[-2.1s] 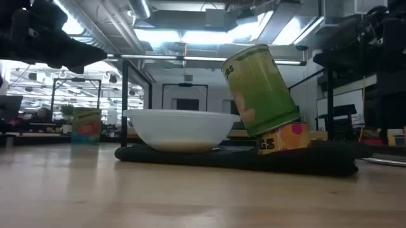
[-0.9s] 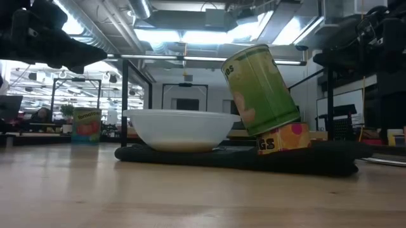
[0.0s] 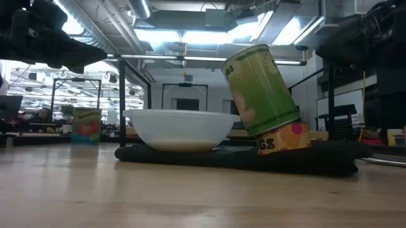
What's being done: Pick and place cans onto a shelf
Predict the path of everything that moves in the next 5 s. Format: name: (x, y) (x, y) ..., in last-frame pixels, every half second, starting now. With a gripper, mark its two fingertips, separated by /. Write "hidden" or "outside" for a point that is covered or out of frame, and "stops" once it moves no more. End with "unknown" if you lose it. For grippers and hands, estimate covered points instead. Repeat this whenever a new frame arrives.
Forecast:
small red and white can: (317, 137) (317, 137) (317, 137) (317, 137) (317, 137) (317, 137) (317, 137) (317, 137) (317, 137) (317, 137) (316, 127)
robot's right gripper: (319, 49)/(316, 51) (329, 13)/(319, 27) (328, 4)/(324, 19) (323, 31)/(330, 35) (317, 56)/(325, 54) (315, 95)/(320, 94) (312, 114)/(316, 112) (314, 130)/(317, 127) (313, 137)/(316, 135) (314, 136)/(314, 135) (316, 128)/(317, 128)

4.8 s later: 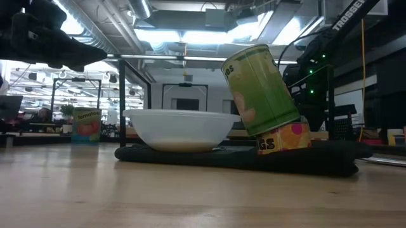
small red and white can: (317, 137) (315, 110) (296, 79) (270, 53) (258, 49) hidden hidden hidden hidden hidden hidden
robot's right gripper: (314, 135)/(315, 135) (313, 110)/(313, 110) (294, 70)/(295, 70) (264, 37)/(265, 38) (251, 52)/(252, 52) (258, 70)/(259, 70) (258, 105)/(258, 105) (255, 111)/(255, 111) (254, 111)/(256, 111) (258, 93)/(260, 93) (289, 79)/(287, 80)

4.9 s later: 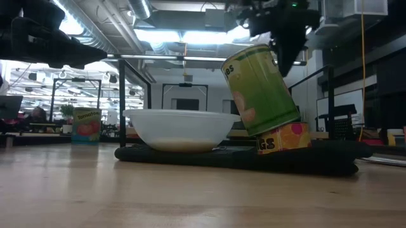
robot's left gripper: (105, 54)/(103, 53) (105, 54)/(103, 53) (105, 54)/(103, 53) (105, 54)/(103, 53) (105, 54)/(103, 53) (105, 54)/(103, 53) (105, 54)/(103, 53) (105, 54)/(103, 53) (105, 54)/(103, 53) (105, 54)/(103, 53) (103, 19)/(101, 16)
robot's right gripper: (284, 77)/(283, 78) (294, 95)/(291, 95) (282, 96)/(281, 96) (280, 96)/(277, 96) (277, 103)/(273, 102) (274, 113)/(270, 112) (283, 109)/(283, 109) (283, 105)/(283, 105) (280, 106)/(281, 106) (280, 97)/(281, 99) (286, 50)/(287, 54)

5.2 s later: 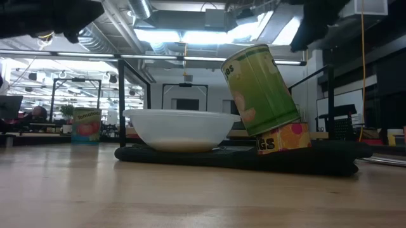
tomato can: (86, 126) (86, 126) (86, 126) (86, 126) (86, 126) (86, 126) (86, 126) (87, 126) (86, 125) (95, 111) (122, 80)
robot's left gripper: (101, 7)/(100, 4) (105, 5)/outside (106, 11)/(111, 6) (103, 45)/(108, 43) (89, 74)/(95, 75) (89, 93)/(93, 94) (94, 107)/(97, 108) (93, 111)/(96, 113) (94, 111)/(94, 111) (95, 100)/(95, 100) (113, 59)/(113, 59)

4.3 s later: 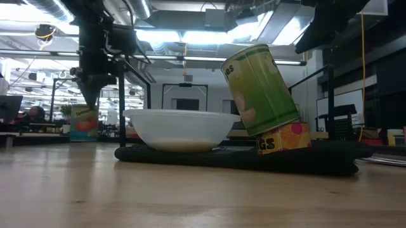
tomato can: (84, 123) (111, 92) (139, 61) (166, 30) (182, 58) (197, 85) (207, 103) (206, 104) stops
robot's left gripper: (94, 105)/(94, 105) (99, 82)/(99, 82) (129, 27)/(129, 27) (163, 13)/(163, 13) (209, 29)/(209, 29) (212, 68)/(212, 68) (207, 86)/(207, 86) (209, 86)/(209, 86) (201, 49)/(201, 49) (165, 4)/(165, 3) (140, 30)/(140, 29)
robot's right gripper: (298, 47)/(297, 53) (298, 47)/(297, 53) (298, 47)/(297, 53) (298, 47)/(297, 53) (298, 47)/(297, 53) (298, 47)/(297, 53) (298, 47)/(297, 53) (298, 47)/(297, 53) (276, 23)/(276, 31) (233, 23)/(235, 31) (190, 50)/(195, 55)

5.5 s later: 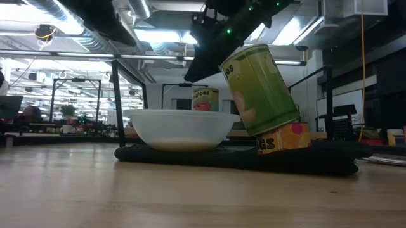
robot's right gripper: (186, 79)/(191, 81) (189, 91)/(194, 92) (194, 93)/(194, 93) (218, 81)/(218, 81) (251, 66)/(251, 66) (263, 77)/(263, 77) (268, 91)/(268, 91) (270, 94)/(270, 94) (270, 94)/(270, 94) (270, 94)/(270, 95) (267, 87)/(267, 88)

